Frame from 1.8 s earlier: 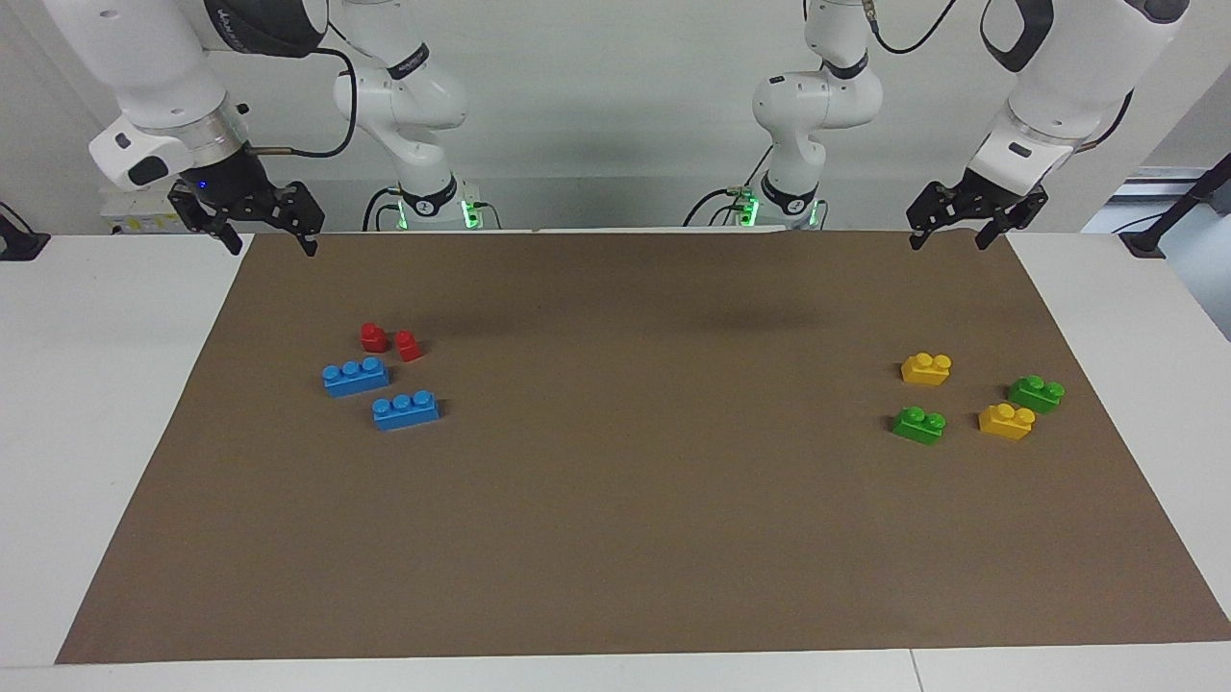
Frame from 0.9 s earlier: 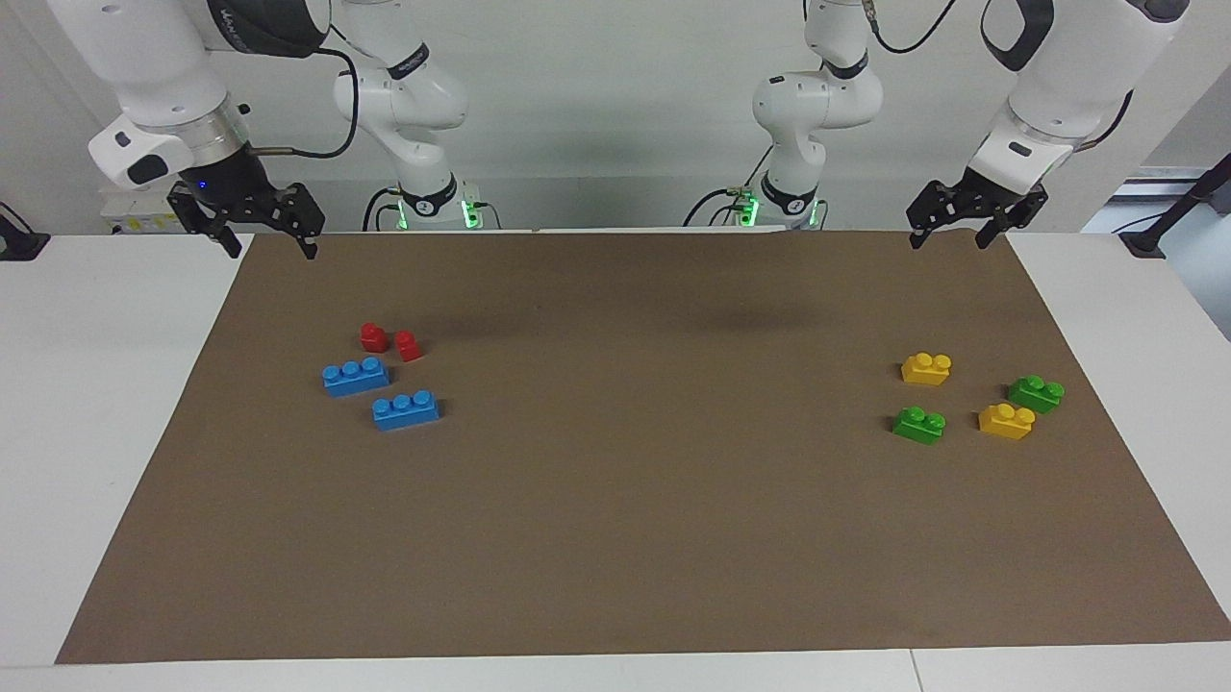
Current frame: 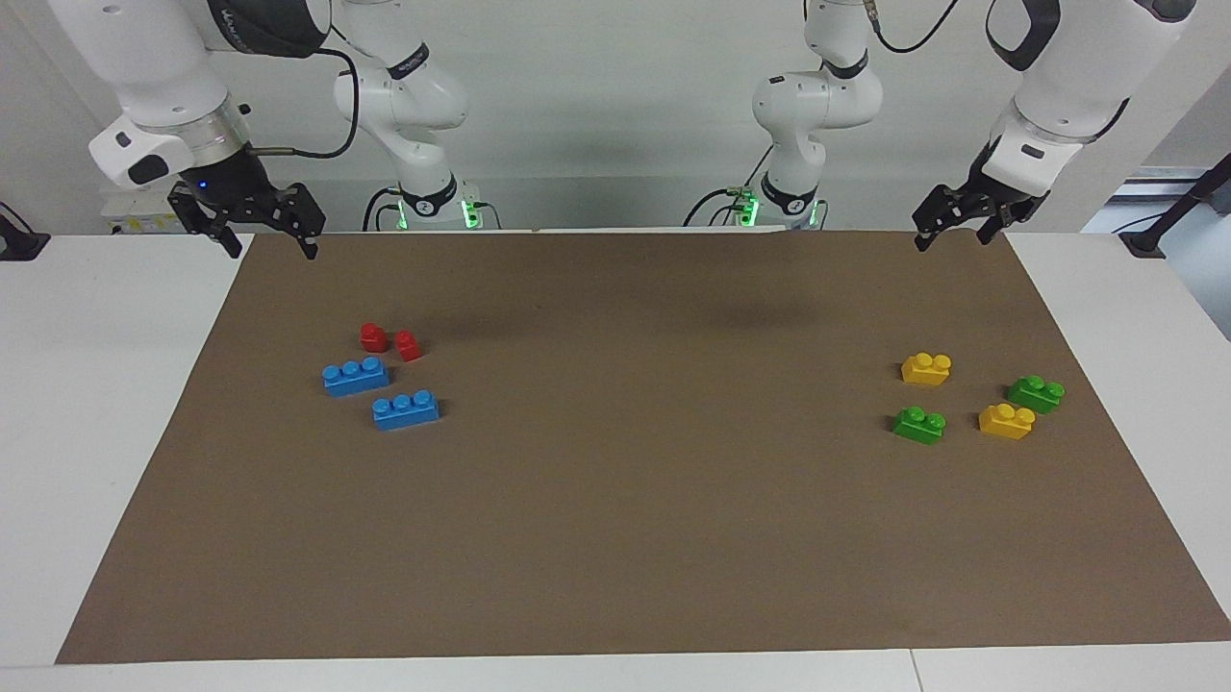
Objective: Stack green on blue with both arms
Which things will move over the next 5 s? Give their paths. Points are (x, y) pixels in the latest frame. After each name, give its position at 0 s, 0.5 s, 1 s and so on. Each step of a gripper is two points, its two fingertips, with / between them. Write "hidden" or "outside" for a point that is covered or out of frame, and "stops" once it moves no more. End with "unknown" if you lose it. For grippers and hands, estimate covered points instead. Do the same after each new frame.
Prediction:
robot's left gripper: (924, 245)/(982, 238) (921, 251)/(966, 230) (936, 267)/(956, 232) (942, 290)/(947, 250) (940, 319)/(942, 277) (932, 368)/(932, 325) (937, 406)/(932, 361) (940, 434)/(933, 388) (943, 444)/(936, 398) (948, 449)/(939, 403) (937, 449)/(930, 404)
robot's right gripper: (240, 252)/(310, 254) (240, 252)/(310, 254) (240, 253)/(310, 254) (267, 272)/(316, 295) (313, 318)/(322, 364) (336, 352)/(335, 402) (356, 365)/(356, 414) (365, 373)/(364, 421) (372, 389)/(370, 436) (393, 388)/(394, 432) (394, 393)/(394, 434)

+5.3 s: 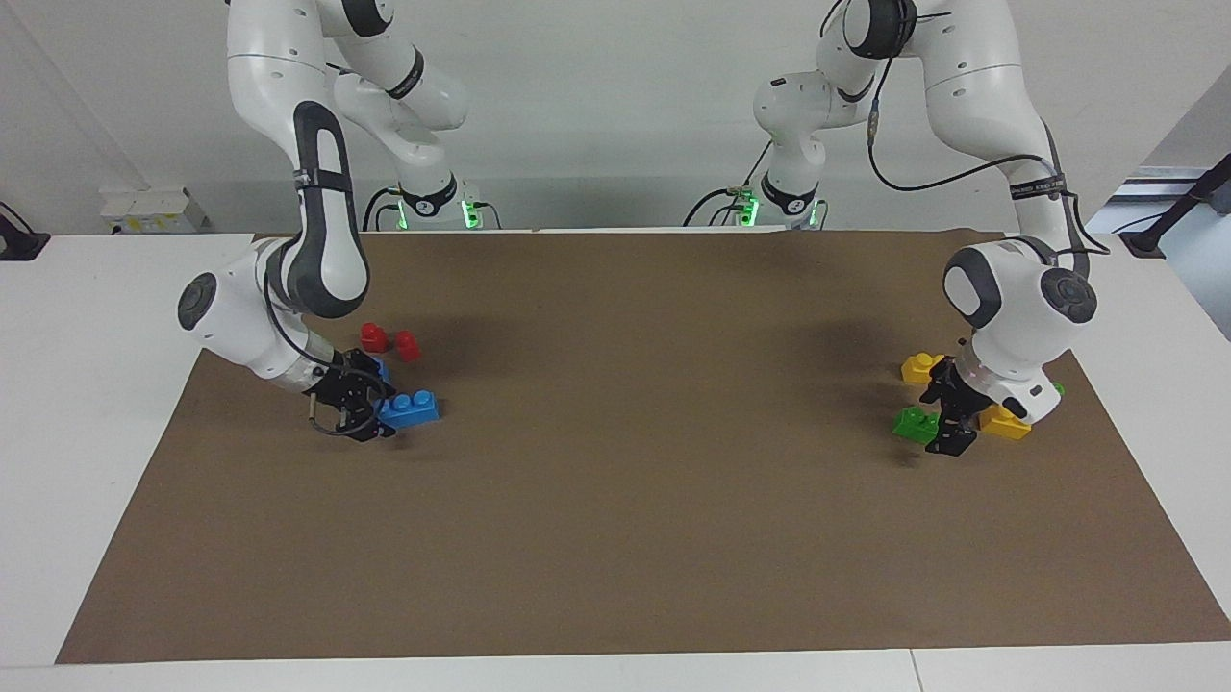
long blue brick: (406, 409) (407, 409) (410, 407) (446, 389) (550, 350) (626, 344) (634, 343) (637, 346) stops
green brick: (917, 425) (917, 425) (915, 425) (910, 418) (900, 396) (857, 365) (822, 354) (755, 338) (698, 325) (668, 322) (654, 327)
robot's left gripper: (935, 449)/(928, 404) (934, 446)/(929, 411) (931, 439)/(929, 422) (934, 440)/(932, 423) (920, 411)/(918, 394) (881, 379)/(876, 362) (817, 360)/(811, 342) (760, 348)/(755, 331) (714, 336)/(709, 320) (683, 332)/(679, 317) (671, 340)/(667, 325)
robot's right gripper: (393, 397)/(392, 434) (389, 400)/(388, 432) (395, 407)/(395, 423) (420, 382)/(421, 400) (532, 348)/(533, 366) (606, 341)/(607, 358) (614, 339)/(614, 355) (616, 342)/(616, 358) (623, 351)/(623, 366) stops

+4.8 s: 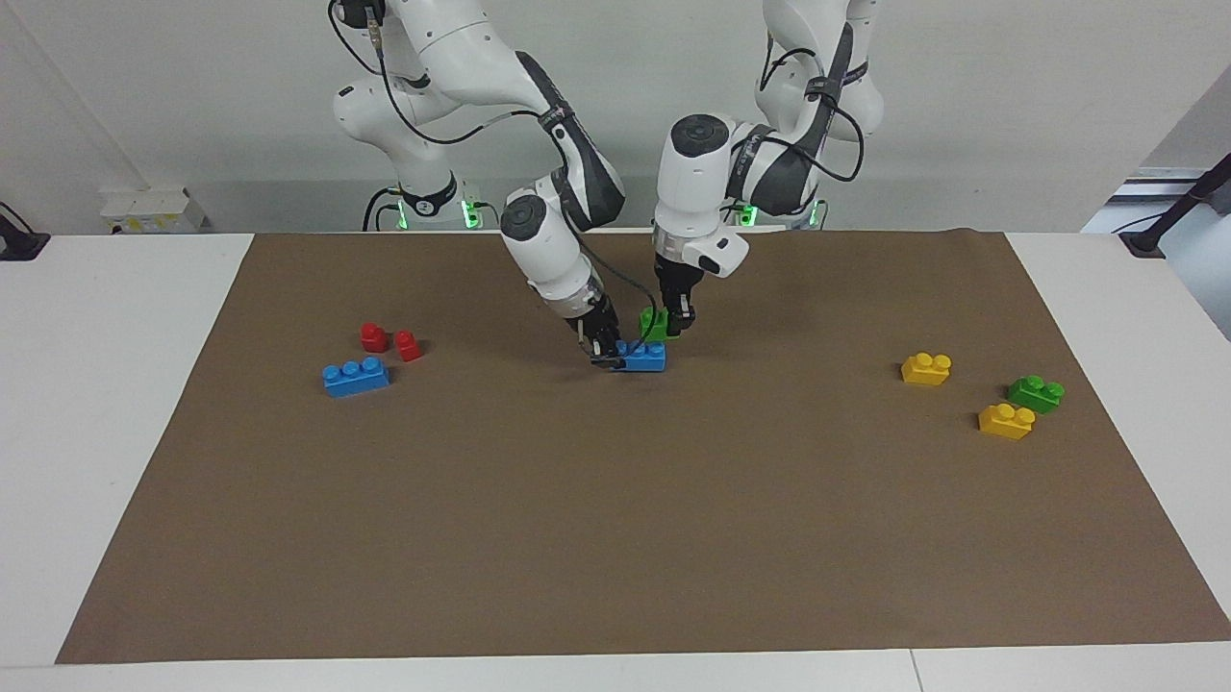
robot's left gripper: (674, 335)/(669, 321) (669, 343)/(665, 329) (665, 348)/(661, 334) (658, 353)/(655, 340) (659, 357)/(656, 342) (695, 377)/(684, 339) (760, 396)/(747, 355) (812, 407)/(804, 365) (851, 409)/(855, 366) (891, 383)/(918, 345) (909, 351)/(955, 324)
robot's right gripper: (623, 352)/(623, 367) (621, 352)/(621, 367) (620, 354)/(620, 369) (620, 354)/(620, 369) (620, 354)/(620, 369) (620, 354)/(620, 369) (608, 352)/(606, 381) (550, 355)/(556, 393) (452, 349)/(481, 377) (376, 326)/(424, 339) (331, 281)/(392, 282)

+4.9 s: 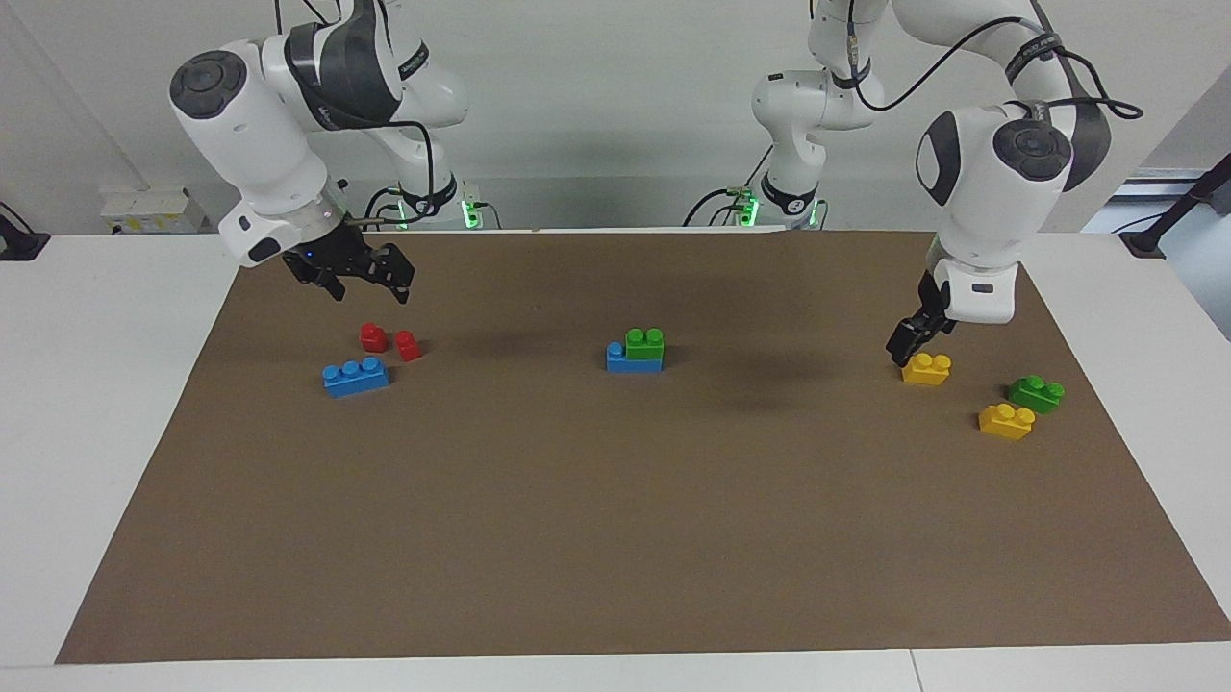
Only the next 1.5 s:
robot's left gripper: (905, 357)/(949, 328) (909, 300)/(964, 285) (903, 261)/(958, 249) (902, 253)/(961, 247)
robot's right gripper: (338, 288)/(398, 289) (296, 261)/(362, 263) (283, 262)/(349, 265) (281, 265)/(347, 268)

